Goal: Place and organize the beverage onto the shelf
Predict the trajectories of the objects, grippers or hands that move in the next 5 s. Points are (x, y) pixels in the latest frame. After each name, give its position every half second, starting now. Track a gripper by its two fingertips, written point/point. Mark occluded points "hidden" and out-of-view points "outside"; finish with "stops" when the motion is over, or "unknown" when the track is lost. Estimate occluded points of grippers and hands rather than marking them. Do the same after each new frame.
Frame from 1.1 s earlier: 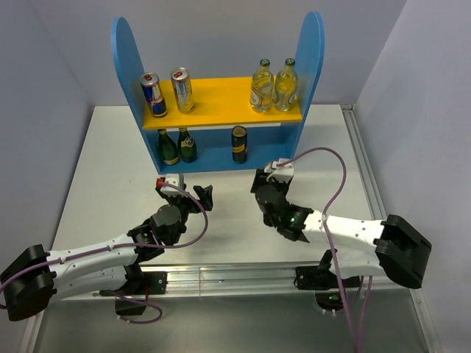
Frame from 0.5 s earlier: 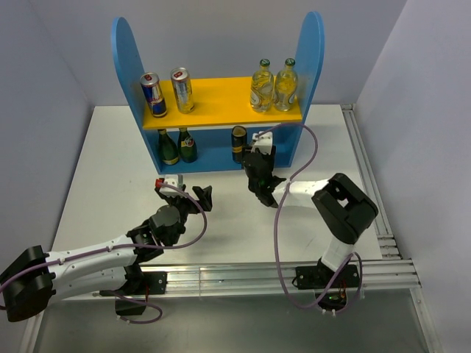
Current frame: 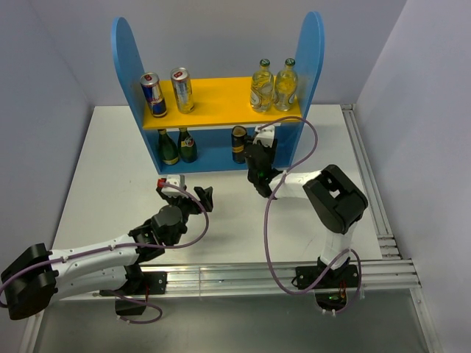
robot's left gripper: (186, 186)/(211, 187) (186, 186)/(211, 187) (186, 186)/(211, 187) (186, 186)/(211, 187) (187, 186)/(212, 187) (187, 186)/(212, 187) (187, 186)/(212, 187) (187, 186)/(212, 187) (185, 180)/(211, 180) (140, 158)/(168, 153) (140, 162)/(169, 158)
robot's right gripper: (252, 143)/(268, 145) (252, 141)/(267, 144) (251, 140)/(269, 143) (254, 139)/(269, 142) (256, 137)/(271, 140) (254, 131)/(272, 136) (253, 129)/(274, 135) (257, 134)/(279, 141) (244, 166)/(268, 169) (317, 162)/(341, 168) (317, 170)/(342, 173)

